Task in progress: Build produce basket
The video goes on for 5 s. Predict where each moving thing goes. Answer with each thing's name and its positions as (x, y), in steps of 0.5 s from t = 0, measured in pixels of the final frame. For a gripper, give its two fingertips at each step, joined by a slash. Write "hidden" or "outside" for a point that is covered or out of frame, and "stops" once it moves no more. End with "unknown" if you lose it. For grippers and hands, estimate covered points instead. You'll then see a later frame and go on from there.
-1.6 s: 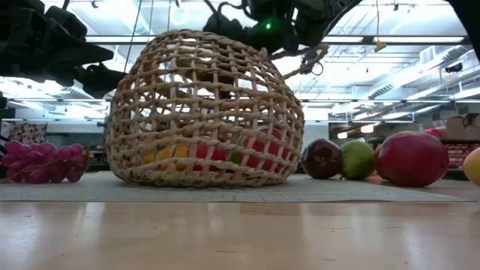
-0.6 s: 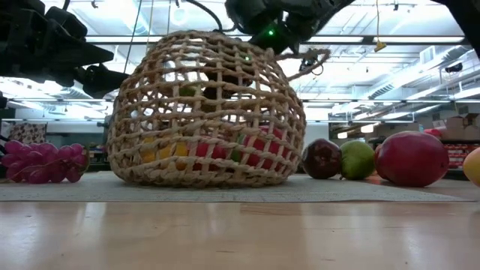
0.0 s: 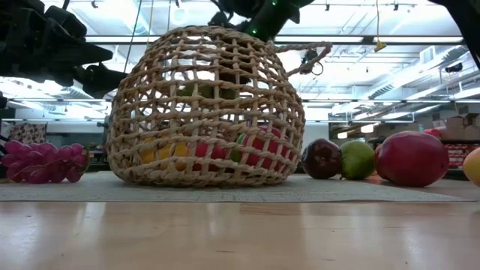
robot's right gripper: (212, 94)/(217, 97) (214, 95)/(222, 102) (205, 54)/(216, 61) outside outside outside (374, 27)/(384, 37) (400, 79)/(416, 79) (393, 111)/(417, 107) (393, 141)/(420, 136) (386, 156)/(414, 153)

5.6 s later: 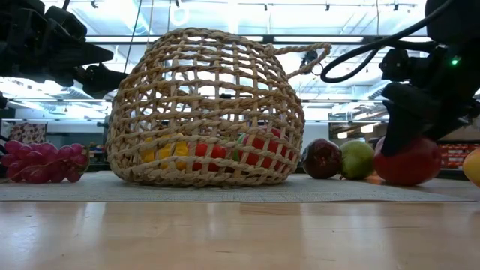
woven basket: (205, 108) (205, 108) (205, 108) (205, 108) (205, 108) (205, 108) (205, 108) (205, 108) (205, 108) (205, 108) (234, 97)
large dark red mango: (407, 158) (407, 152) (388, 107) (322, 27) hidden hidden hidden hidden hidden (256, 26) (348, 107)
dark purple apple: (322, 159) (322, 159) (322, 159) (322, 159) (322, 159) (322, 159) (322, 159) (322, 159) (322, 159) (322, 159) (342, 160)
green pear: (356, 160) (356, 160) (356, 160) (356, 160) (356, 160) (356, 160) (356, 160) (356, 160) (356, 160) (356, 160) (368, 160)
yellow pepper: (165, 153) (165, 153) (165, 153) (165, 153) (165, 153) (165, 153) (165, 153) (165, 153) (165, 153) (165, 153) (187, 125)
bright red fruit: (208, 155) (208, 155) (208, 155) (208, 155) (208, 155) (208, 155) (208, 155) (208, 155) (208, 155) (208, 155) (221, 137)
round red fruit: (265, 149) (265, 149) (265, 149) (265, 149) (265, 149) (265, 149) (265, 149) (265, 149) (265, 149) (265, 149) (277, 149)
robot's right gripper: (389, 159)/(417, 156) (393, 157)/(417, 153) (373, 106)/(393, 108) outside/(308, 12) outside outside outside outside outside outside (266, 58)/(300, 81)

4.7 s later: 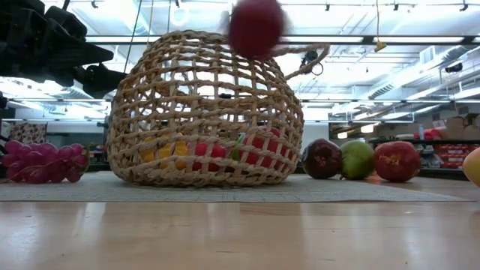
woven basket: (205, 109) (253, 90) (232, 103) (215, 114) stops
large dark red mango: (256, 26) (410, 161) (413, 161) stops
dark purple apple: (322, 159) (355, 160) stops
green pear: (356, 160) (376, 160) (384, 159) (390, 159) (386, 160) stops
mottled red apple: (397, 161) hidden hidden (347, 160) stops
yellow pepper: (165, 153) (201, 106) (206, 129) (210, 148) stops
bright red fruit: (208, 155) (229, 124) (208, 137) (187, 147) (179, 146) stops
round red fruit: (265, 149) (284, 149) (278, 147) (273, 146) stops
green apple: (249, 151) hidden hidden (246, 146) (240, 146) stops
robot's right gripper: outside (336, 119)/(379, 121) (299, 49)/(327, 71) outside/(332, 19) outside/(373, 16) (373, 10)/(371, 42) (365, 10)/(370, 40) (353, 13)/(357, 42) (415, 56)/(394, 86) outside/(458, 111) outside/(460, 119)

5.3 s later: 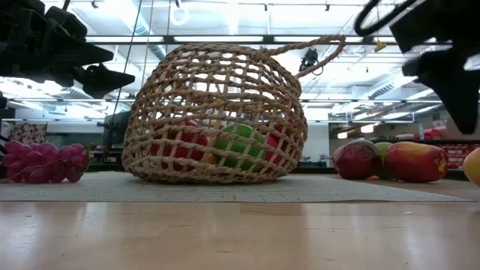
orange and red mango: (475, 167) (472, 166) (404, 112) (337, 58) (270, 4) (261, 5) hidden hidden hidden hidden hidden
robot's right gripper: outside/(478, 135) outside outside/(468, 165) (335, 35)/(321, 51) outside outside outside outside outside outside outside

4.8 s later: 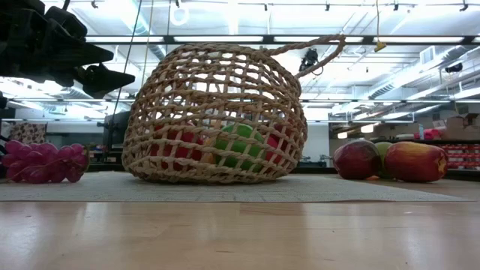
orange and red mango: hidden hidden hidden hidden hidden hidden (241, 2) (237, 3) (233, 6) stops
robot's right gripper: outside outside outside outside outside outside outside outside/(233, 13) stops

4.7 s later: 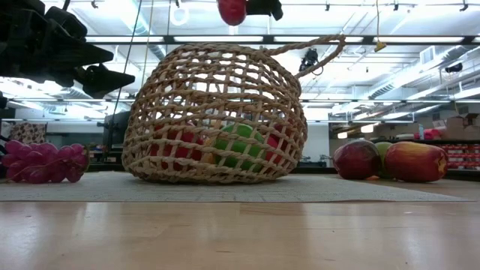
orange and red mango: (232, 7) (232, 7) (232, 7) (232, 7) (232, 8) (233, 8) (233, 8) (233, 8) (233, 8) (233, 18) (230, 38)
robot's right gripper: outside/(233, 13) outside/(233, 13) outside/(233, 13) outside/(233, 13) outside/(234, 15) outside/(234, 15) outside/(234, 15) outside/(234, 15) outside/(234, 15) (225, 5)/(235, 25) (226, 21)/(237, 41)

